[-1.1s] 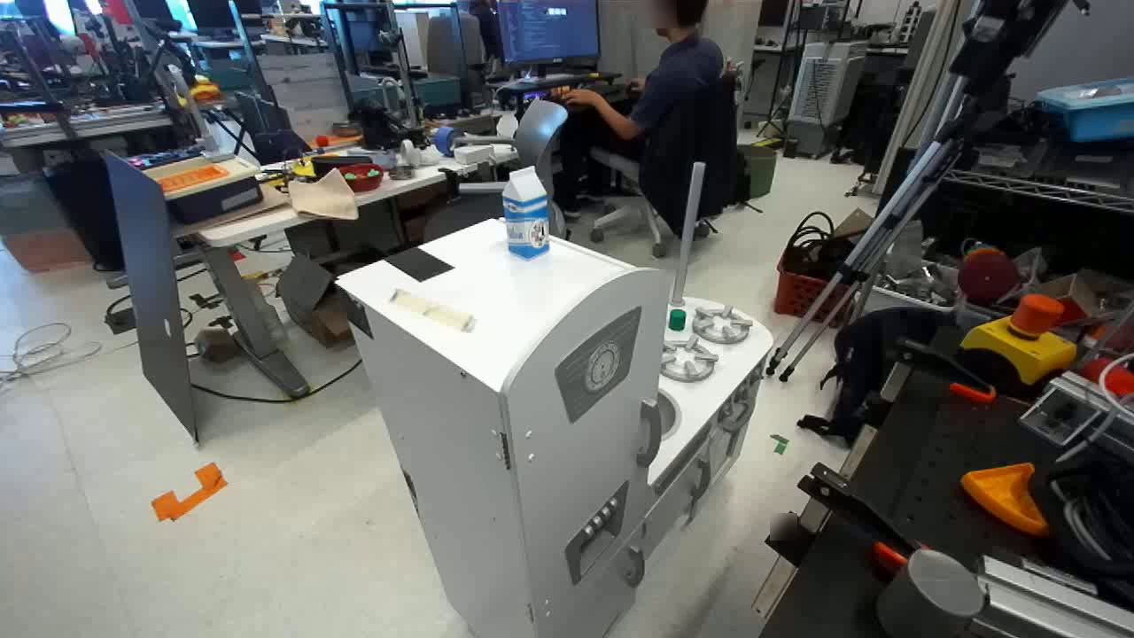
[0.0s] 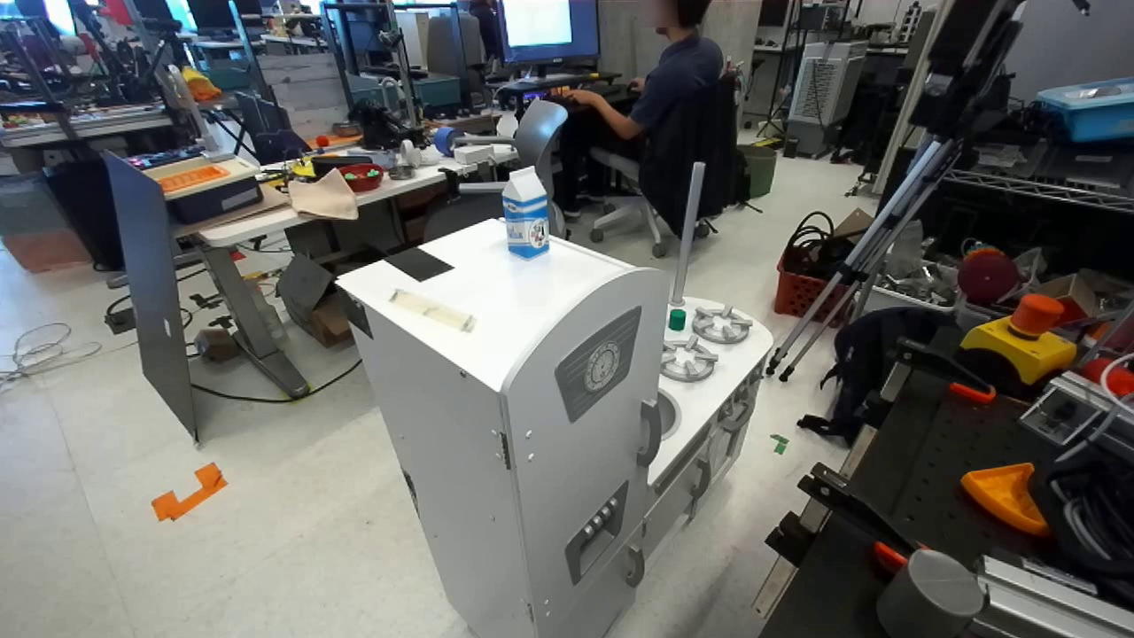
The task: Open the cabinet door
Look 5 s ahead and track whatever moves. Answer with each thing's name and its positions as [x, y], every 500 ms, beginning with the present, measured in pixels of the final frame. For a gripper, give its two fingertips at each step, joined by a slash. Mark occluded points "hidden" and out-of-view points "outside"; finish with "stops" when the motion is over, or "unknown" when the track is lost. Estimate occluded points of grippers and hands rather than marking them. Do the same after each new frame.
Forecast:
grey toy fridge door: [590, 443] [590, 443] [590, 443] [590, 443] [590, 443] [596, 446] [614, 457] [629, 476] [639, 500] [639, 534] [638, 535]
gripper: [938, 137]/[921, 131] [812, 189]/[787, 200] [721, 211]/[689, 231] [696, 221]/[666, 250] [680, 212]/[652, 245] [667, 243]/[644, 276] [687, 289]/[677, 319] [717, 302]/[726, 328] [743, 334]/[774, 361] [723, 355]/[761, 389] [730, 346]/[751, 392]

